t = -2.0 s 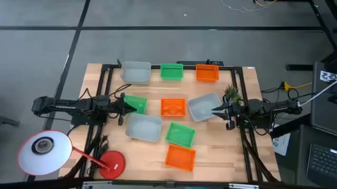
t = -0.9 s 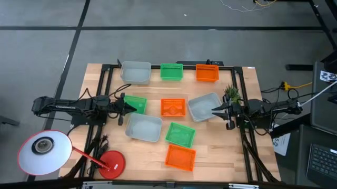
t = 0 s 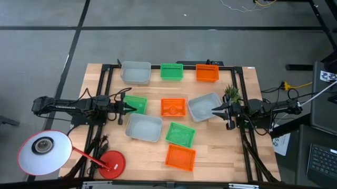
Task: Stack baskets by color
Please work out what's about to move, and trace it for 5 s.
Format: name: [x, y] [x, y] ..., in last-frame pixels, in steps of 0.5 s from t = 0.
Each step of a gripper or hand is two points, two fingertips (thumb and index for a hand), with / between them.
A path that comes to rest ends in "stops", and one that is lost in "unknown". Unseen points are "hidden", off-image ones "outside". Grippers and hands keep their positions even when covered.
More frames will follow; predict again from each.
robot's left gripper: [137, 110]/[137, 110] [137, 111]/[137, 111] [133, 110]/[133, 110] [134, 99]/[134, 99] [136, 101]/[136, 101] [136, 101]/[136, 101] [137, 103]/[137, 103] stops
robot's right gripper: [212, 113]/[212, 110] [213, 111]/[213, 108] [224, 106]/[223, 102] [212, 94]/[213, 91] [204, 98]/[204, 95] [200, 101]/[200, 96] [186, 100]/[186, 95] [177, 103]/[177, 100] stops

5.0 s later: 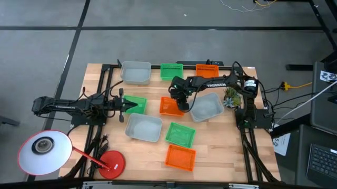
orange plastic basket: [172, 107] [176, 105] [193, 66] [204, 65] [208, 67] [207, 69] [206, 69] [206, 69] [207, 68] [207, 67] [206, 72]
robot's right gripper: [177, 102]/[176, 99] [179, 97]/[179, 97] [200, 56]/[200, 56] [212, 55]/[212, 55] [211, 61]/[211, 61] [209, 63]/[209, 62] [208, 65]/[208, 62] [207, 62]/[208, 62] [210, 61]/[210, 60] [211, 60]/[211, 60] [210, 66]/[210, 66]

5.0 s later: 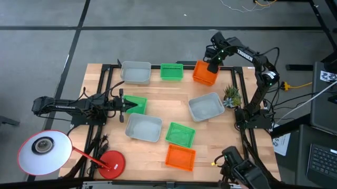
robot's right gripper: [210, 66]/[210, 66] [210, 69]/[211, 68] [204, 78]/[204, 76] [200, 85]/[200, 82] [204, 87]/[204, 84] [204, 83]/[205, 81] [204, 83]/[205, 80] [204, 74]/[205, 71] [200, 74]/[201, 72] [196, 74]/[197, 71] [199, 75]/[200, 72]

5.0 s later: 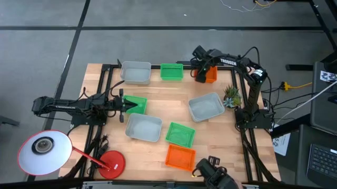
robot's left gripper: [138, 105]/[138, 105] [138, 105]/[138, 105] [138, 105]/[138, 105] [138, 105]/[138, 105] [138, 105]/[138, 105] [138, 106]/[138, 106] [137, 103]/[137, 103] [137, 100]/[137, 100] [139, 103]/[139, 103] [138, 101]/[138, 101] [150, 104]/[149, 107]
robot's right gripper: [199, 75]/[200, 72] [204, 78]/[204, 76] [208, 86]/[208, 84] [208, 84]/[209, 82] [209, 87]/[210, 84] [201, 91]/[202, 88] [207, 115]/[207, 111] [214, 125]/[212, 122] [208, 128]/[207, 125] [201, 142]/[201, 138] [200, 143]/[199, 139]

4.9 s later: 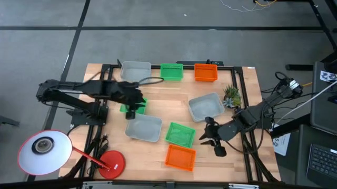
gray plastic basket: [144, 128] [144, 128] [144, 128] [143, 123] [143, 119] [140, 105] [135, 77] [133, 66] stops
hand on the left: outside outside outside outside outside outside [117, 176]/[116, 165] [118, 171]/[118, 160] [118, 167]/[119, 156] stops
robot's left gripper: [147, 103]/[146, 106] [154, 110]/[154, 114] [154, 114]/[154, 118] [154, 118]/[154, 122] [154, 117]/[154, 117] [149, 86]/[149, 87] [141, 56]/[141, 56] [140, 56]/[140, 56] [140, 59]/[140, 59] [141, 61]/[141, 61] [142, 62]/[142, 62]
robot's right gripper: [201, 144]/[200, 140] [199, 140]/[198, 136] [200, 139]/[200, 135] [200, 138]/[200, 133] stops

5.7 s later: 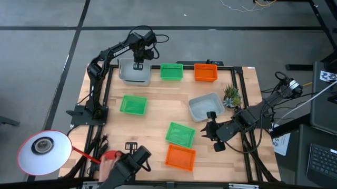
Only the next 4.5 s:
hand on the left: [117, 167]/[118, 156] [116, 168]/[117, 157] [116, 169]/[116, 158] [116, 171]/[115, 159] [115, 175]/[116, 162] [117, 182]/[117, 172] [119, 187]/[118, 179] [118, 187]/[118, 177] outside outside
robot's left gripper: [140, 60]/[139, 61] [137, 60]/[137, 60] [138, 63]/[138, 63] [138, 63]/[138, 64] [139, 61]/[139, 63] [139, 83]/[139, 84] [139, 81]/[139, 82] [139, 76]/[139, 77] [143, 80]/[143, 81] [134, 94]/[134, 95]

